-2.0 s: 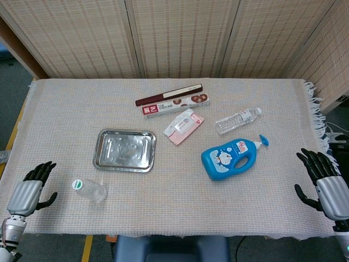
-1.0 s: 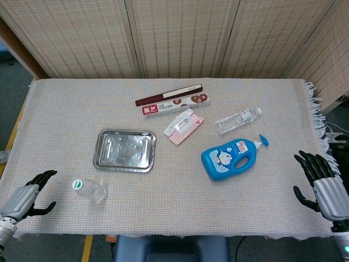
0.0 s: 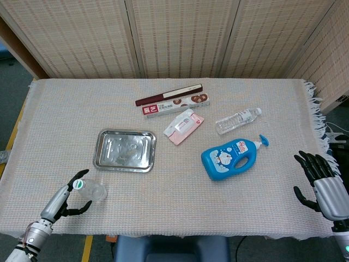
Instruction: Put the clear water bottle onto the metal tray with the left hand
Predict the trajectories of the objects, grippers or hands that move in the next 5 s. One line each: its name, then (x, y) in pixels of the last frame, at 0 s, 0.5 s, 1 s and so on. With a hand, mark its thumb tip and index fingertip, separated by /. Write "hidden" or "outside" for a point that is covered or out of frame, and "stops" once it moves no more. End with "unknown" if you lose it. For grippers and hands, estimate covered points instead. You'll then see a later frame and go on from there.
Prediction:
clear water bottle with green-and-white cap: (91, 190) (93, 188) (93, 190) (85, 188) (65, 171) (75, 157) (69, 153) (71, 151) (86, 149) (79, 136) (89, 139)
left robot hand: (91, 201)/(88, 170) (95, 198)/(90, 168) (96, 197)/(95, 175) (89, 191)/(89, 177) (73, 176)/(72, 160) (79, 161)/(77, 146) (76, 156)/(74, 141) (80, 156)/(79, 140) (86, 155)/(87, 138) (83, 144)/(83, 127) (93, 146)/(94, 130)

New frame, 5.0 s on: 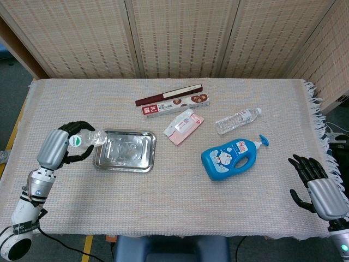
clear water bottle with green-and-white cap: (89, 139) (96, 143) (111, 145) (123, 147) (120, 146) (116, 144) (116, 143) (117, 140) (115, 138) (113, 135) (111, 134)
left robot hand: (93, 146)/(94, 130) (99, 149)/(102, 135) (115, 149)/(118, 136) (128, 148)/(131, 137) (125, 146)/(128, 135) (121, 146)/(122, 120) (118, 146)/(117, 118) (115, 146)/(115, 119) (112, 147)/(112, 121) (102, 145)/(101, 120) (87, 140)/(90, 116)

